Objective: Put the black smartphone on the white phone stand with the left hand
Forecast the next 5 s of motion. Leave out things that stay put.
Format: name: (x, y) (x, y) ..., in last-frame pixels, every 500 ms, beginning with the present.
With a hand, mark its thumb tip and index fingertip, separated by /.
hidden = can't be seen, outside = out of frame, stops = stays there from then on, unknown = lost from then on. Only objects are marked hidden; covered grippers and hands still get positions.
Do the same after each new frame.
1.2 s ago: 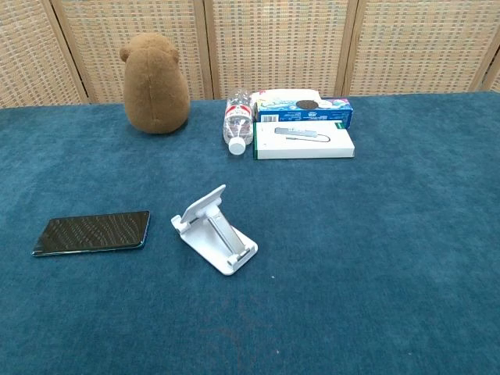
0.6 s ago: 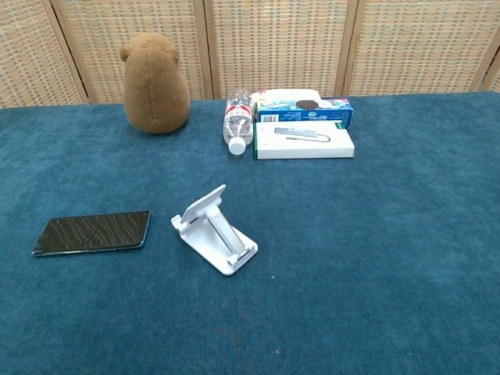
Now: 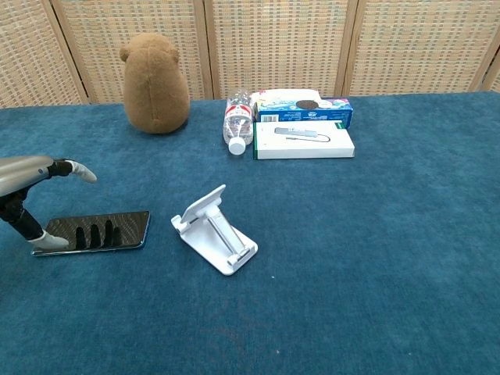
black smartphone: (93, 233) (93, 233) (93, 233) (93, 233) (92, 234) (92, 231) (104, 203) (134, 175) (169, 170) (196, 172) (212, 179)
five-fingered robot hand: (67, 244)/(95, 181) (87, 254)/(109, 195) (91, 256)/(112, 202) (95, 256)/(113, 208) (95, 257)/(107, 214) (96, 254)/(106, 209) (104, 228)/(116, 181) (126, 203)/(149, 156) (152, 199)/(190, 152) (172, 201)/(216, 153) (190, 207)/(233, 160)

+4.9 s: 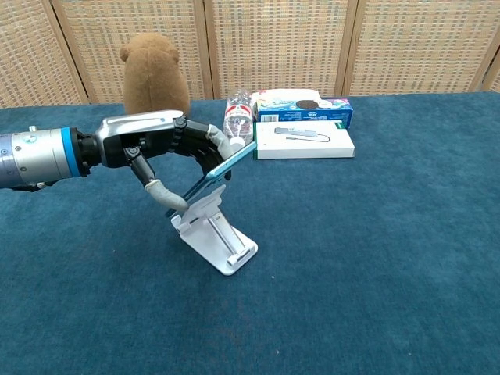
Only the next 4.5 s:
black smartphone: (209, 179) (218, 179) (211, 180) (204, 187) (205, 190) stops
five-fingered robot hand: (187, 207)/(230, 159) (200, 206)/(239, 162) (193, 208)/(230, 159) (186, 214)/(221, 166) (189, 217)/(223, 169) (190, 215)/(223, 169) (188, 214)/(226, 162) (179, 203)/(229, 135) (150, 173)/(208, 78) (122, 162)/(179, 67)

